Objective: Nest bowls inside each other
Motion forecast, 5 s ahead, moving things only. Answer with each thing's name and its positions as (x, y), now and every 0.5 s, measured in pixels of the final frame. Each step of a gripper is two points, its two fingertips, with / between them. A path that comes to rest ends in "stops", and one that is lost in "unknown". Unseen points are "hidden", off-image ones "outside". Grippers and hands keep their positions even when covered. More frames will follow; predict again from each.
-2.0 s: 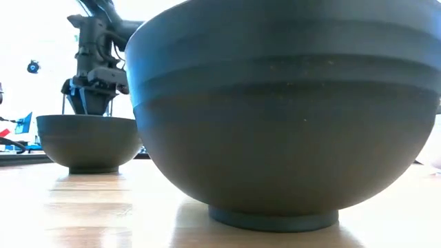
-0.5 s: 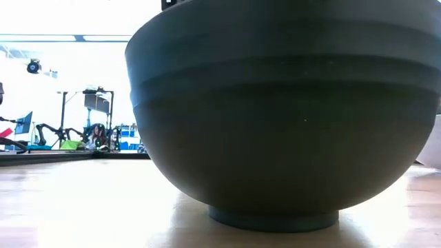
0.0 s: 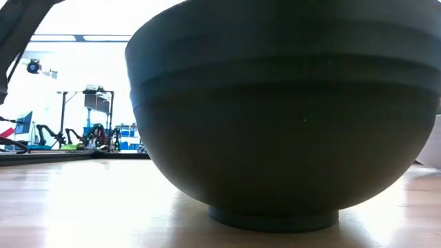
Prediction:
left gripper: outside outside outside outside outside outside outside outside outside (85, 37)/(96, 36) (59, 55)/(66, 54)

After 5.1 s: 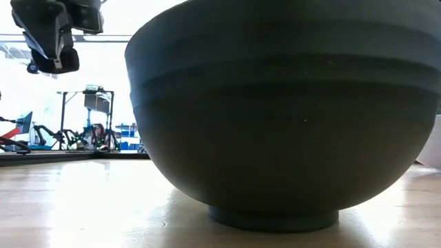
left gripper: (52, 59)/(59, 59) (54, 62)/(61, 61) (68, 61)/(74, 60) (81, 59)/(87, 58) (71, 50)/(78, 49) (68, 50)/(75, 49) (48, 56)/(56, 55) (39, 64)/(46, 62) (35, 67)/(43, 66) (30, 64)/(37, 62) (19, 55)/(24, 53)

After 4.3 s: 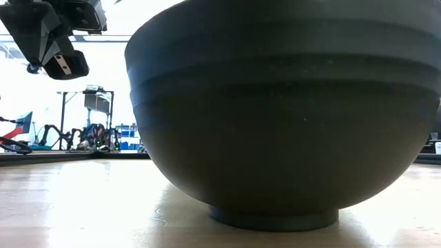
left gripper: (35, 68)/(43, 66) (23, 58)/(30, 57) (12, 49)/(17, 47) (0, 40)/(3, 38) (0, 78)/(2, 76) (0, 116)/(1, 113) (0, 69)/(3, 66) (0, 3)/(6, 0) outside outside outside

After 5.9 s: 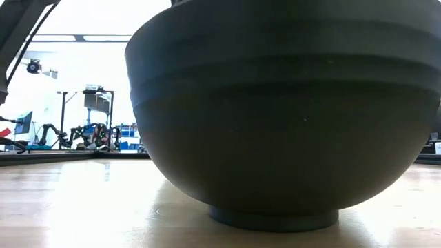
black bowl: (284, 100) (284, 100) (284, 100) (284, 100) (284, 100) (284, 100) (284, 100) (284, 100) (248, 93) (225, 52) (257, 7)
left gripper: outside outside outside outside outside outside (157, 29)/(171, 25) outside (69, 10)/(86, 10) outside (0, 17)/(0, 10)

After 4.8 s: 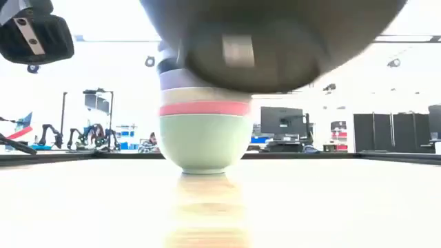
black bowl: (205, 88) (204, 88) (204, 88) (204, 88) (204, 88) (203, 88) (200, 86) (197, 85) stops
white bowl: (205, 76) (204, 76) (204, 76) (204, 76) (204, 76) (203, 76) (201, 74) (198, 73) stops
black bowl: (269, 7) (240, 6) (215, 8) (210, 19) (205, 31) (204, 39) (204, 43) (205, 59) stops
cream bowl: (203, 117) (203, 117) (203, 117) (203, 117) (203, 117) (203, 117) (199, 116) (197, 116) stops
purple bowl: (203, 101) (203, 101) (203, 101) (203, 101) (203, 101) (203, 101) (199, 100) (197, 99) stops
right gripper: outside outside (239, 16)/(245, 19) (232, 28)/(238, 31) (226, 40)/(232, 43) (224, 47)/(230, 49) (221, 48)/(228, 51) (219, 61)/(225, 63) (218, 61)/(225, 63) (205, 50)/(229, 52) (198, 41)/(226, 44)

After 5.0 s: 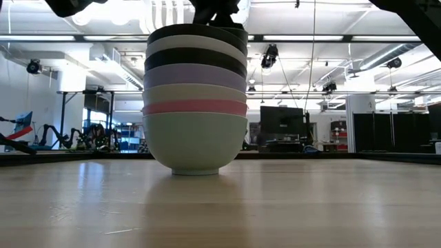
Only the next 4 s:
black bowl: (196, 84) (194, 83) (192, 83) (190, 82) (188, 81) stops
white bowl: (196, 72) (194, 71) (192, 70) (191, 69) (189, 68) stops
black bowl: (197, 61) (195, 60) (193, 59) (191, 58) stops
black bowl: (203, 59) (199, 54) (195, 49) (192, 45) stops
light green bowl: (195, 143) (194, 142) (192, 142) (190, 142) (188, 142) stops
pink bowl: (195, 129) (193, 128) (192, 128) (190, 127) (187, 127) stops
cream bowl: (194, 115) (193, 115) (191, 114) (189, 114) (187, 113) stops
purple bowl: (195, 98) (193, 97) (191, 96) (189, 96) (187, 95) stops
right gripper: (198, 41)/(226, 44) (205, 42)/(230, 47) (212, 42)/(235, 49) (218, 41)/(239, 49) (224, 34)/(245, 39) (226, 29)/(246, 34) (225, 29)/(244, 34) outside outside

